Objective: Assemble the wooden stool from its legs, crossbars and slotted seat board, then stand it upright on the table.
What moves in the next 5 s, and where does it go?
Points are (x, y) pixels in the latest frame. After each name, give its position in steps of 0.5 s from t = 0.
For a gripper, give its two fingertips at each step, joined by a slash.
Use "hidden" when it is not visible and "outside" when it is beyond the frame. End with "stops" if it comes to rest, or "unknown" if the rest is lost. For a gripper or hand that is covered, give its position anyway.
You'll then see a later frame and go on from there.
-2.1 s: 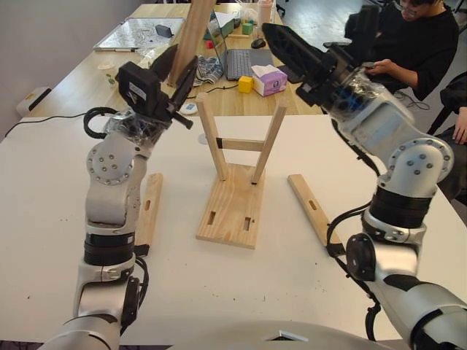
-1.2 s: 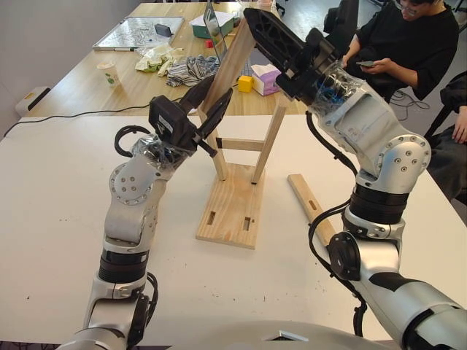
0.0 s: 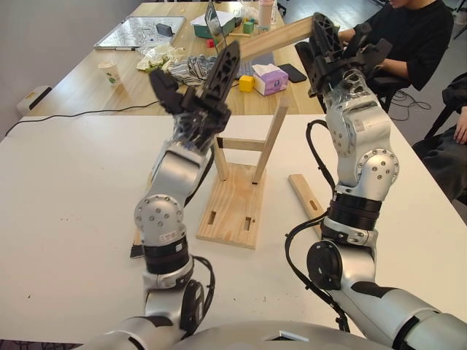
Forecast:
short wooden crossbar: (274, 39) (276, 28) (263, 37) (257, 41) (246, 43) (232, 37) (110, 63) (114, 156) (122, 182) (121, 188) (127, 191)
left gripper: (225, 48)/(236, 42) (233, 49)/(244, 39) (234, 41)/(245, 30) (232, 40)/(242, 30) (219, 40)/(227, 31) (206, 24)/(212, 13) (85, 49)/(91, 40) (95, 145)/(104, 139) (104, 172)/(114, 167) (104, 179)/(113, 173) (113, 183)/(122, 178)
right gripper: (316, 13)/(311, 28) (317, 4)/(310, 24) (303, 14)/(298, 33) (297, 20)/(292, 37) (287, 30)/(282, 47) (273, 40)/(269, 62) (309, 58)/(304, 73) (377, 41)/(373, 55) (382, 38)/(379, 51) (371, 40)/(369, 53) (365, 40)/(363, 54)

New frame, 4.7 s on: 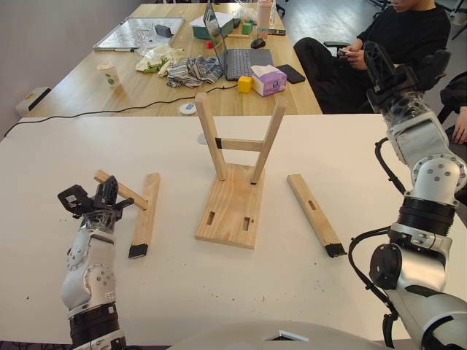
short wooden crossbar: (121, 190) (131, 191) (130, 192) (130, 193) (130, 193) (130, 194) hidden hidden hidden (169, 1) (182, 17)
slotted wooden leg with taped end: (147, 214) (148, 214) (147, 214) (147, 215) (146, 215) (146, 198) (144, 110) (142, 22) (147, 22) (200, 26) (234, 52)
left gripper: (104, 182)/(113, 176) (119, 184)/(128, 179) (135, 210)/(144, 209) (135, 217)/(148, 216) (135, 225)/(151, 224) (135, 214)/(153, 214) (137, 133)/(153, 129) (139, 51)/(153, 45) (143, 50)/(158, 44) (189, 67)/(204, 61) (215, 100)/(229, 96)
right gripper: (367, 41)/(365, 54) (364, 40)/(362, 53) (362, 45)/(359, 58) (367, 51)/(363, 64) (371, 56)/(367, 69) (370, 55)/(365, 67) (345, 28)/(340, 38) (320, 0)/(314, 9) (299, 0)/(298, 17) (287, 10)/(277, 35) (297, 3)/(275, 27)

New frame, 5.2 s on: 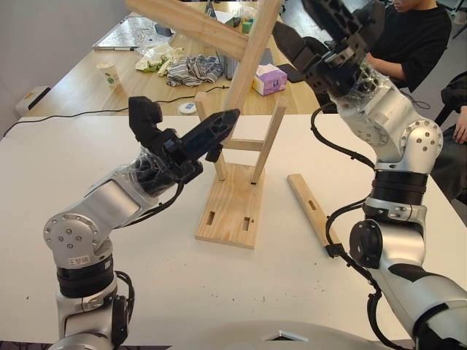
short wooden crossbar: (187, 23) (193, 34) (199, 44) (214, 131) (223, 170) (227, 175) (232, 176) (269, 178) (296, 178) stops
slotted wooden leg with taped end: (248, 62) (252, 74) (256, 86) (258, 139) (259, 176) (264, 182) (268, 186) (277, 194) (284, 197) stops
slotted seat board with two legs: (236, 182) (236, 182) (236, 182) (236, 182) (236, 182) (233, 180) (228, 176) (226, 162) (229, 154) stops
left gripper: (225, 113)/(239, 110) (227, 124)/(242, 122) (229, 136)/(244, 135) (199, 188)/(211, 196) (177, 206)/(191, 212) (176, 206)/(191, 211) (176, 207)/(192, 210) (175, 206)/(191, 208) (171, 206)/(189, 208) (171, 204)/(188, 206) (173, 202)/(189, 204)
right gripper: (301, 0)/(274, 23) (288, 0)/(267, 21) (276, 0)/(260, 19) (249, 96)/(251, 97) (248, 155)/(252, 144) (256, 171)/(259, 157) (265, 185)/(268, 168) (306, 201)/(308, 189) (321, 190)/(323, 184) (314, 198)/(317, 185) (311, 207)/(317, 191)

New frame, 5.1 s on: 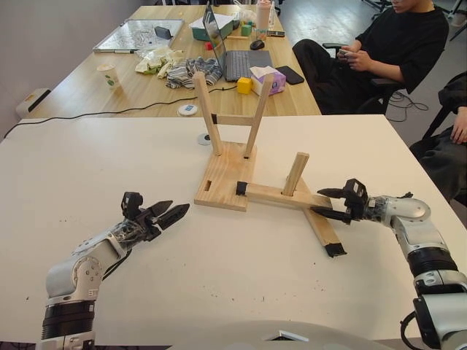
short wooden crossbar: (296, 174) (283, 137) (268, 111) (254, 121) (254, 123) (250, 120) (217, 108) (217, 111) (217, 114) (217, 119) (226, 126)
slotted wooden leg with taped end: (284, 197) (281, 163) (278, 134) (276, 133) (275, 134) (273, 129) (263, 119) (265, 120) (268, 120) (267, 123) (267, 133)
left gripper: (173, 201)/(190, 204) (186, 159)/(204, 182) (205, 126)/(222, 166) (230, 133)/(239, 169) (238, 138)/(245, 165) (241, 142)/(248, 159) (245, 157)/(259, 168) (249, 160)/(263, 170) (254, 164)/(268, 173) (256, 168)/(270, 179) (228, 202)/(237, 214)
right gripper: (310, 209)/(317, 192) (316, 172)/(320, 152) (321, 139)/(321, 116) (318, 132)/(314, 107) (315, 132)/(312, 107) (328, 116)/(326, 97) (376, 61)/(380, 70) (324, 82)/(329, 91) (272, 103)/(277, 113) (250, 115)/(256, 123) (250, 129)/(258, 131)

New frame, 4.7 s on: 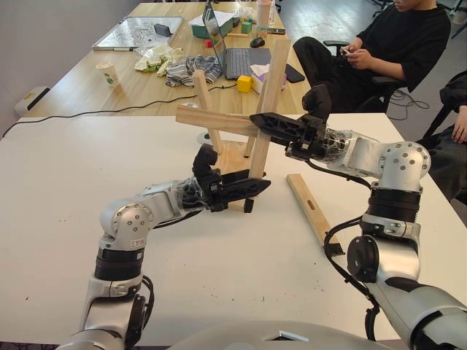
short wooden crossbar: (217, 121) (232, 130) (244, 132) (233, 153) (235, 153) (232, 160) stops
slotted wooden leg with taped end: (266, 125) (267, 139) (270, 147) (261, 173) (268, 163) (266, 159) stops
slotted wooden leg with taped end: (315, 214) (315, 214) (315, 214) hidden (317, 216) (318, 217) (325, 216) (322, 216) (304, 182) (287, 147) (269, 145)
slotted seat board with two legs: (230, 154) (230, 154) (230, 154) (223, 155) (233, 154) (241, 156) (237, 155) stops
left gripper: (256, 170)/(271, 182) (209, 223)/(215, 236) (212, 216)/(216, 229) (214, 214)/(218, 227) (219, 221)/(225, 233) (227, 222)/(235, 233) (222, 218)/(233, 229) (220, 216)/(232, 225) (235, 185)/(245, 194) (249, 154)/(257, 163) (268, 137)/(276, 143)
right gripper: (250, 117)/(255, 124) (250, 138)/(260, 136) (255, 145)/(264, 139) (243, 176)/(253, 163) (251, 173)/(257, 157) (252, 175)/(261, 157) (298, 177)/(310, 163) (308, 217)/(326, 214) (301, 196)/(315, 186) (295, 175)/(304, 158) (284, 178)/(289, 157)

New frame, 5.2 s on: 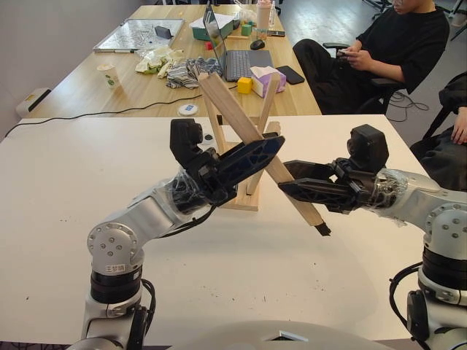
short wooden crossbar: (229, 160) (229, 160) (229, 160) (229, 160) (237, 165) (250, 179) (253, 190) stops
slotted wooden leg with taped end: (264, 158) (264, 158) (264, 158) (265, 158) (274, 161) (289, 172) (293, 182) stops
slotted wooden leg with taped end: (263, 152) (244, 151) (188, 175) (187, 175) (181, 175) (182, 177) (191, 180) (200, 184) (199, 191) (200, 191) (209, 182)
slotted seat board with two legs: (237, 155) (237, 155) (237, 155) (237, 155) (240, 161) (246, 174) (248, 179) (248, 179) (248, 179) (249, 179) (251, 176)
left gripper: (277, 133)/(285, 138) (254, 130)/(260, 133) (190, 159)/(198, 159) (189, 158)/(197, 159) (184, 159)/(191, 161) (186, 159)/(192, 165) (194, 160)/(201, 167) (204, 166)/(210, 175) (207, 177)/(212, 192) (211, 182)/(212, 199) (222, 174)/(222, 190)
right gripper: (278, 185)/(282, 163) (273, 183)/(269, 166) (255, 187)/(265, 174) (247, 185)/(263, 172) (255, 184)/(270, 175) (269, 197)/(283, 186) (272, 207)/(287, 195) stops

